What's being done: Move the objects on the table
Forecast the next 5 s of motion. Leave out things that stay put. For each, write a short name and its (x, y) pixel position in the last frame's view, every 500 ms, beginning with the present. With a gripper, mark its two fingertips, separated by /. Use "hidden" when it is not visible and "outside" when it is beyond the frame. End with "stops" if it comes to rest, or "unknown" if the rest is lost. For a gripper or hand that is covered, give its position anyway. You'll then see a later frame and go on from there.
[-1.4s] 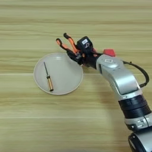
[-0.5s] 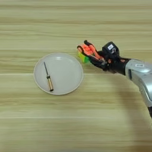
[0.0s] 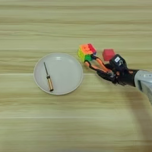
orange and black pliers: (103, 70) (104, 72) (104, 75) (104, 77) (104, 77) (104, 77) (104, 77) hidden (104, 77) stops
black robot gripper: (96, 72)/(102, 66) (96, 75)/(103, 68) (95, 78)/(103, 70) (95, 81)/(104, 72) (90, 73)/(104, 59) (85, 67)/(98, 51) (72, 67)/(84, 50) (55, 74)/(67, 56) (45, 81)/(58, 64) (43, 84)/(55, 68) (45, 83)/(53, 71)

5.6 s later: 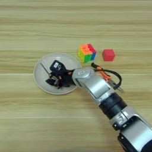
yellow-handled screwdriver: (50, 75) (53, 72) (61, 65) (67, 53) (78, 45) (90, 43) (99, 49) (106, 59) (114, 69) (114, 73) (115, 75)
round grey plate: (58, 74) (58, 67) stops
black robot gripper: (45, 81)/(50, 74) (51, 74)/(54, 70) (58, 67)/(60, 63) (64, 55)/(67, 51) (75, 47)/(78, 43) (87, 46)/(90, 42) (96, 51)/(99, 48) (104, 61)/(107, 58) (112, 71)/(114, 67) (110, 75)/(114, 71) (107, 75)/(114, 69)

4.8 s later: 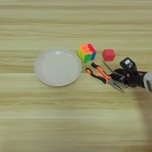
black robot gripper: (109, 75)/(114, 71) (104, 73)/(113, 66) (99, 64)/(111, 53) (93, 56)/(108, 43) (88, 49)/(103, 37) (85, 44)/(102, 33) (88, 42)/(105, 31) (87, 42)/(105, 30) (83, 50)/(99, 39) (79, 55)/(94, 46) (79, 54)/(92, 46)

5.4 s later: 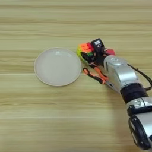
Rubik's cube: (86, 52) (79, 37) (63, 49) (59, 61) (57, 64) stops
black robot gripper: (81, 52)/(92, 46) (73, 38)/(86, 32) (58, 51)/(71, 43) (54, 64)/(65, 55) (50, 68)/(63, 56) (51, 55)/(67, 44) (68, 36)/(86, 28) (89, 37)/(107, 31) (96, 49)/(114, 43) (98, 54)/(113, 48) (100, 54)/(112, 49)

